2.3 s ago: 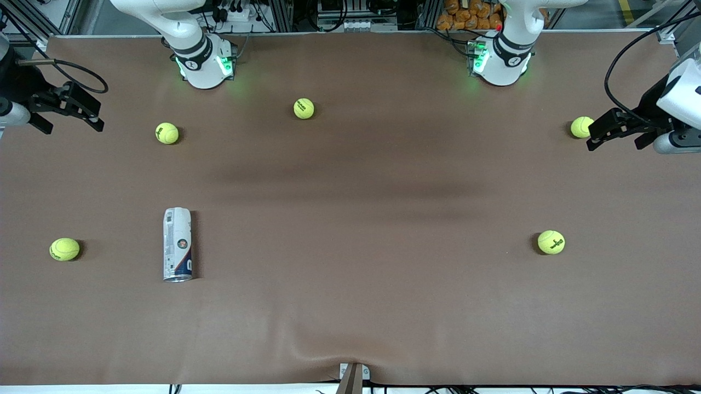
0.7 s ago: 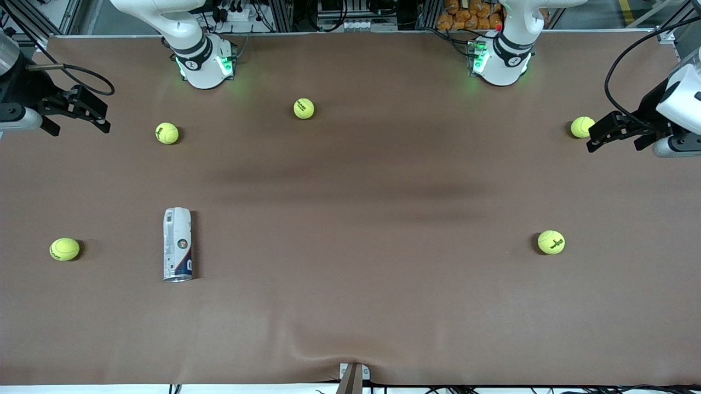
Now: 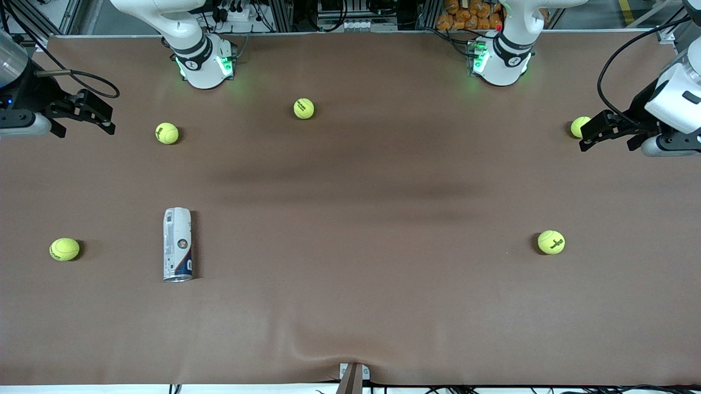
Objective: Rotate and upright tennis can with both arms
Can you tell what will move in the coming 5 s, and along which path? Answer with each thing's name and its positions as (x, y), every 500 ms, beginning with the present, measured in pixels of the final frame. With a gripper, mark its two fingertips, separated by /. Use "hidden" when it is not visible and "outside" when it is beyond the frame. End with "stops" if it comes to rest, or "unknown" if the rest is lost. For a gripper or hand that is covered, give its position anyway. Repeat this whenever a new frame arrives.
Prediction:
white and blue tennis can: (177, 244) (177, 244) (177, 244) (177, 244) (177, 244) (180, 245) (187, 248) (194, 251) (272, 224) (351, 198) (379, 190)
robot's right gripper: (66, 134)/(111, 131) (91, 150)/(133, 148) (115, 171)/(153, 169) (138, 196)/(172, 196) (155, 218)/(186, 218) (155, 228)/(185, 227) (160, 237)/(184, 236) (178, 242)/(198, 238) (272, 226)/(291, 215) (348, 200)/(355, 185) (371, 198)/(370, 184)

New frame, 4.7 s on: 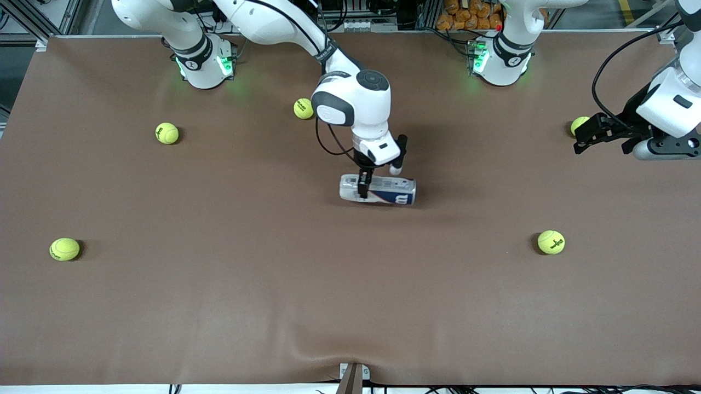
robot's left gripper: (577, 151)/(621, 150) (573, 153)/(616, 153) (569, 155)/(612, 155) (550, 160)/(586, 161) (522, 166)/(546, 168) (504, 173)/(516, 173) (475, 173)/(481, 174) (452, 179)/(455, 181) (429, 181)/(434, 180) (419, 182)/(423, 180) (412, 182)/(417, 181)
robot's right gripper: (363, 197)/(367, 183) (370, 199)/(369, 184) (371, 200)/(373, 178) (352, 178)/(359, 154) (216, 197)/(249, 172) (63, 162)/(118, 147) outside/(44, 143) outside/(43, 122) (14, 114)/(61, 115) (27, 111)/(74, 111) (27, 108)/(74, 108)

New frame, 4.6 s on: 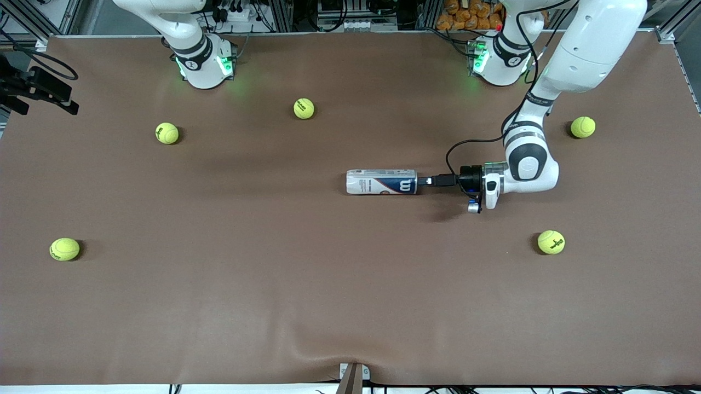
white and blue tennis can: (381, 182) (381, 182) (381, 182) (381, 182) (380, 185) (371, 187) (360, 185) (355, 180) (355, 178) (353, 175) (357, 170)
robot's left gripper: (418, 182)/(422, 181) (412, 182)/(417, 181) (408, 181)/(413, 180) (406, 182)/(410, 183) (404, 185)/(404, 185) (393, 190)/(394, 190) (382, 186)/(382, 186) (368, 182)/(369, 182) (358, 180)/(360, 179) (343, 170)/(345, 170) (348, 165)/(349, 164)

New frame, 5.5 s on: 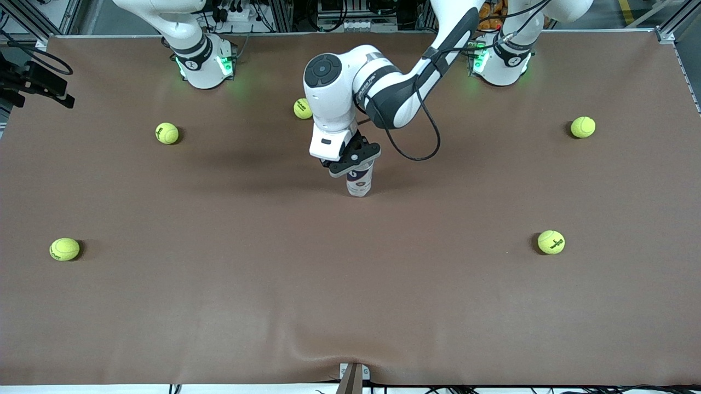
robot's left gripper: (347, 168)/(348, 167) (346, 170)/(347, 169) (342, 172)/(349, 169) (337, 174)/(350, 167) (331, 174)/(352, 163) (349, 177)/(382, 163) (400, 197)/(436, 184) (456, 223)/(492, 210) (517, 227)/(556, 217) (551, 193)/(594, 184) (560, 141)/(605, 131)

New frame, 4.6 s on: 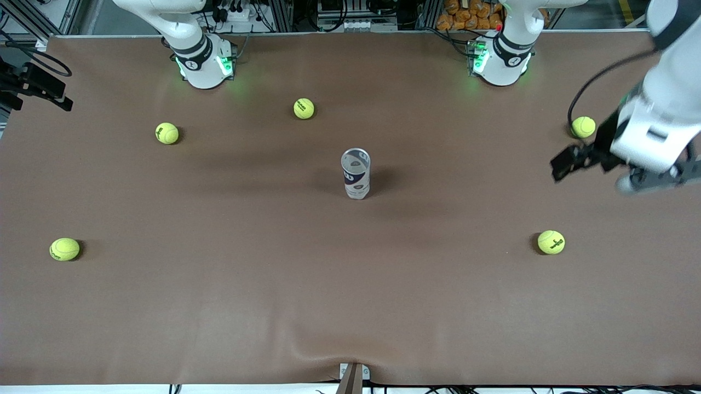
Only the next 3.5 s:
robot's left gripper: (556, 178)/(600, 169) (561, 140)/(607, 131) (612, 149)/(658, 146) (618, 145)/(665, 141) (617, 144)/(665, 141) (616, 143)/(663, 140) (614, 142)/(661, 139) (605, 132)/(651, 130)

